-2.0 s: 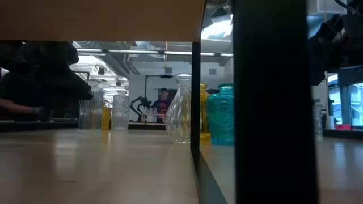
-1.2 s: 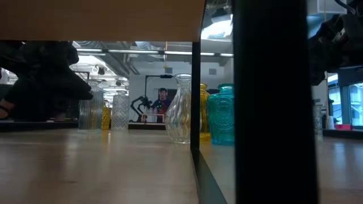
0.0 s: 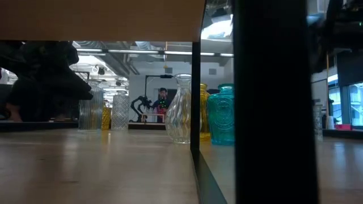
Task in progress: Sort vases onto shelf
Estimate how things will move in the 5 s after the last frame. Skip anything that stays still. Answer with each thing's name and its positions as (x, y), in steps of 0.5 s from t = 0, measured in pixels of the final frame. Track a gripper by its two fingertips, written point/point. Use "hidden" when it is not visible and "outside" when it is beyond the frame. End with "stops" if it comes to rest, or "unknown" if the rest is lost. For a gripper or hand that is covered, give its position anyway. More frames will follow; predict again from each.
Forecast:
left gripper: (92, 97)/(91, 88) (95, 94)/(96, 82) (74, 68)/(82, 66) outside outside outside outside outside outside outside outside
right gripper: (298, 78)/(295, 65) (292, 65)/(286, 45) outside outside outside outside outside outside outside outside outside

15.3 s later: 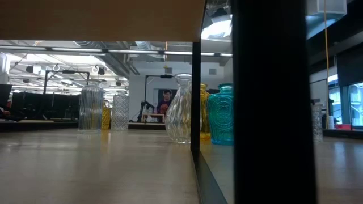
wooden shelf with black metal legs: (159, 68) (162, 59) (165, 50) (169, 42) (176, 38) (183, 34) (186, 33) stops
left gripper: outside outside outside outside outside outside outside outside outside (90, 63)/(96, 61) (91, 78)/(97, 77)

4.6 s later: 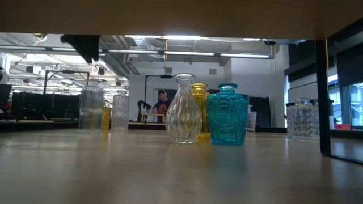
tall clear ribbed vase: (91, 107) (91, 107) (86, 107) (76, 106) (74, 106) (74, 106) (74, 106) (73, 106) (73, 106) (70, 105) (76, 73)
left gripper: (90, 63)/(96, 61) (91, 82)/(97, 81) (86, 82)/(91, 82) (77, 80)/(82, 80) (74, 77)/(79, 77) (74, 76)/(78, 76) (73, 76)/(78, 76) (72, 77)/(77, 78) (70, 79)/(75, 80) (68, 80)/(72, 81) (67, 78)/(71, 79)

